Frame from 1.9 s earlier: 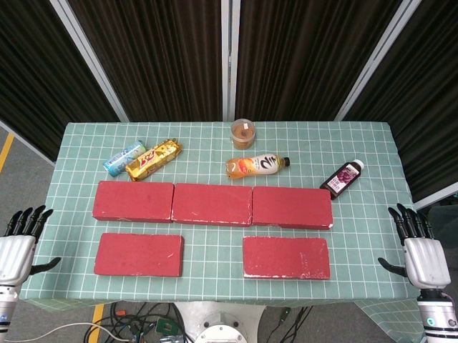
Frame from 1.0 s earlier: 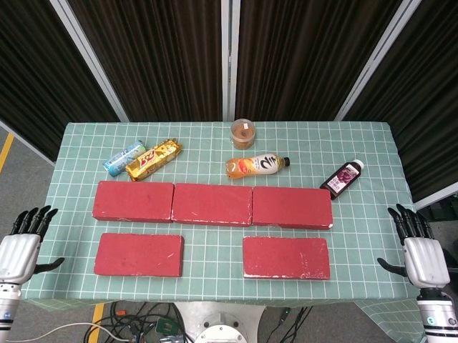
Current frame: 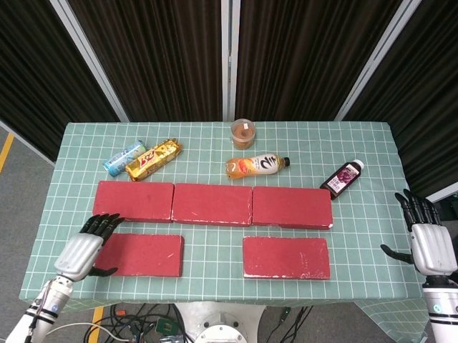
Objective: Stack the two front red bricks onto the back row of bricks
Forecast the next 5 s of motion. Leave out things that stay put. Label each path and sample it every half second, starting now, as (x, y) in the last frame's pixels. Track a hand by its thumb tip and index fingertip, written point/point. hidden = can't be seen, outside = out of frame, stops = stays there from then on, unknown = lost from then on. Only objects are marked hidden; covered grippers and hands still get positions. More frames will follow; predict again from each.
red brick: (139, 255) (139, 255) (139, 255) (139, 255) (139, 255) (138, 255) (134, 243) (138, 216) (159, 196) (164, 199) (165, 199)
left robot hand: (117, 269)/(124, 219) (148, 282)/(159, 232) (152, 282)/(163, 234) (152, 279)/(165, 232) (156, 277)/(169, 231) (156, 277)/(167, 229) (152, 267)/(163, 218) (157, 239)/(167, 189) (175, 216)/(187, 170) (180, 219)/(193, 175) (180, 219)/(195, 176)
right robot hand: (381, 245)/(395, 193) (384, 239)/(397, 186) (384, 240)/(397, 188) (384, 242)/(398, 189) (383, 242)/(397, 191) (385, 242)/(401, 191) (388, 241)/(403, 190) (389, 240)/(405, 189) stops

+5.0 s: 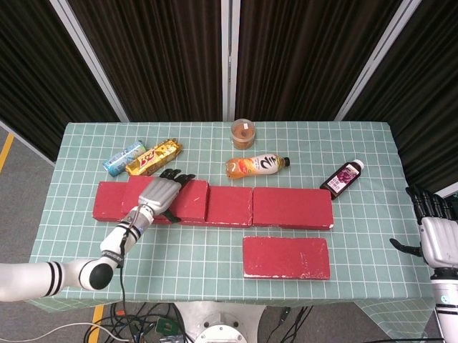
left robot hand: (180, 219)/(195, 176) (181, 219)/(196, 176) (181, 220)/(195, 176) (179, 222)/(193, 178) (180, 221)/(194, 176) (139, 213)/(145, 162) (82, 237)/(74, 184) (69, 259)/(57, 208) (67, 262)/(55, 210) stops
right robot hand: (390, 239)/(406, 187) (390, 239)/(406, 188) (390, 239)/(406, 188) (391, 239)/(407, 188) (391, 239)/(408, 188) (377, 249)/(383, 195) (336, 274)/(321, 224) (313, 282)/(290, 235) (301, 284)/(279, 238) (296, 281)/(277, 235) (293, 280)/(274, 234)

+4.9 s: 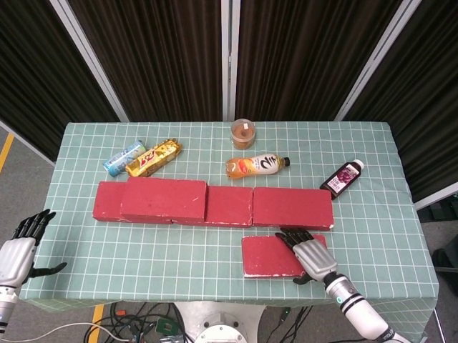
red brick: (285, 256) (285, 256) (284, 256) (282, 233) (267, 200) (250, 199) (250, 201) (248, 202) stops
right robot hand: (293, 280)/(275, 234) (290, 279)/(272, 234) (287, 279)/(271, 231) (286, 257)/(271, 206) (270, 223)/(252, 174) (254, 220)/(236, 175) (253, 222)/(237, 177) (251, 222)/(235, 177) (249, 222)/(234, 177) stops

